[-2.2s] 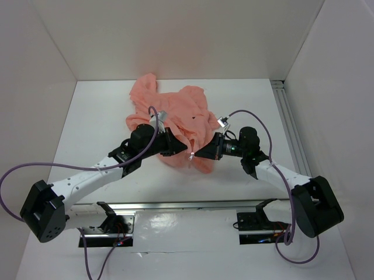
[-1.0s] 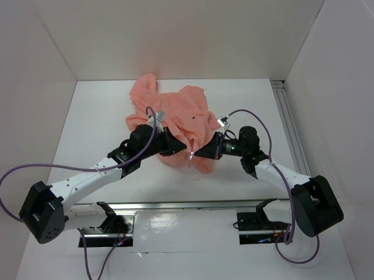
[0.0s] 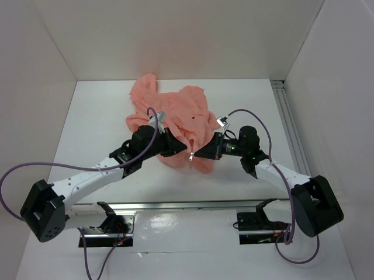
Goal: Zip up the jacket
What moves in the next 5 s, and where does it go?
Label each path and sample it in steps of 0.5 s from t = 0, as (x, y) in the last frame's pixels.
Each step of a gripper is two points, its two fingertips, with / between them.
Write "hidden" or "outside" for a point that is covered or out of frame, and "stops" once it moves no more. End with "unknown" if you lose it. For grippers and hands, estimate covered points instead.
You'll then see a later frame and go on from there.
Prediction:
robot's left gripper: (186, 146)/(186, 146) (186, 146)/(186, 146) (187, 147)/(187, 147) (187, 146)/(187, 146) (187, 147)/(187, 147) (187, 148)/(187, 148) (187, 150)/(187, 150) (188, 151)/(188, 151) (189, 152)/(189, 152) (183, 158)/(189, 158) (180, 158)/(189, 159)

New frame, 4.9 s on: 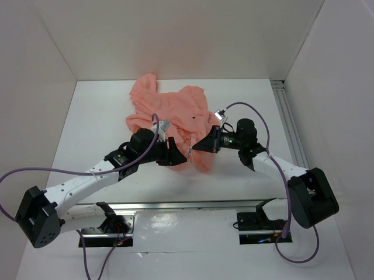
robot's left gripper: (180, 158)/(187, 159) (188, 162)/(197, 163) (189, 161)/(198, 162) (190, 158)/(196, 158) (193, 157)/(194, 157) (195, 158)/(195, 158) (196, 153)/(196, 153) (192, 151)/(192, 151) (193, 150)/(193, 150) (192, 148)/(192, 148) (192, 152)/(192, 152)

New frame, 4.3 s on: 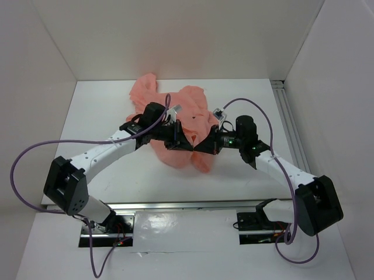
robot's left gripper: (192, 148)/(192, 148) (191, 151)/(191, 151) (189, 153)/(189, 153) (188, 151)/(188, 151) (189, 150)/(189, 150) (190, 160)/(190, 160) (191, 161)/(191, 161) (191, 167)/(191, 167) (192, 170)/(192, 170) (186, 167)/(196, 170) (170, 147)/(181, 148)

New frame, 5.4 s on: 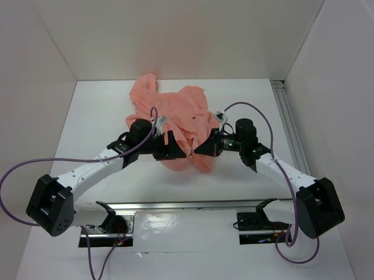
robot's left gripper: (176, 157)/(186, 155) (182, 152)/(189, 149) (185, 150)/(190, 148) (187, 151)/(191, 149) (189, 150)/(191, 149) (189, 150)/(189, 150) (191, 154)/(192, 154) (192, 154)/(192, 154) (194, 154)/(194, 154) (192, 163)/(192, 163) (182, 170)/(182, 170)
robot's right gripper: (195, 150)/(195, 150) (195, 150)/(195, 150) (195, 151)/(195, 151) (195, 150)/(195, 150) (195, 150)/(195, 150) (195, 151)/(195, 151) (194, 151)/(194, 151) (195, 151)/(195, 151) (196, 149)/(196, 149) (196, 147)/(200, 146) (200, 155)/(210, 152)

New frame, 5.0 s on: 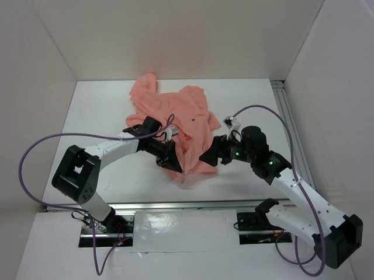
salmon pink jacket: (175, 125) (175, 125) (175, 125) (175, 125) (175, 125) (175, 125) (175, 125) (175, 126) (176, 128) (181, 132) (194, 130)
robot's left gripper: (181, 171)/(181, 171) (179, 174)/(179, 174) (180, 173)/(180, 173) (181, 171)/(181, 171) (180, 172)/(180, 172) (180, 172)/(180, 172) (180, 173)/(180, 173) (181, 172)/(181, 172) (179, 174)/(180, 174) (176, 179)/(176, 179) (169, 158)/(169, 158)
robot's right gripper: (199, 157)/(210, 154) (182, 195)/(194, 186) (178, 190)/(190, 182) (176, 187)/(185, 181) (177, 181)/(180, 179) (181, 180)/(181, 180) (182, 178)/(182, 178) (184, 171)/(184, 171) (184, 169)/(184, 169) (194, 128)/(194, 128) (215, 88)/(215, 88)

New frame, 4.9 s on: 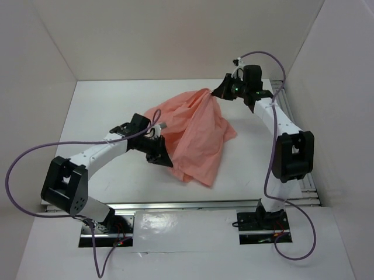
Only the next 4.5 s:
salmon pink jacket: (193, 132) (197, 125) (200, 121) (208, 107) (211, 107) (200, 123) (198, 123) (197, 125) (196, 124) (192, 126)
robot's left gripper: (172, 166)/(172, 166) (161, 149)/(161, 149) (157, 171)/(157, 171) (164, 77)/(164, 77) (145, 140)/(146, 140) (137, 142)/(137, 142) (133, 143)/(133, 142) (125, 142)/(125, 142) (131, 140)/(131, 140) (119, 137)/(119, 137)
robot's right gripper: (213, 93)/(213, 93) (214, 84)/(214, 84) (197, 140)/(197, 140) (241, 34)/(241, 34) (203, 134)/(203, 134) (212, 128)/(212, 128) (221, 144)/(221, 144) (240, 140)/(240, 140) (248, 137)/(248, 137) (208, 136)/(208, 136)

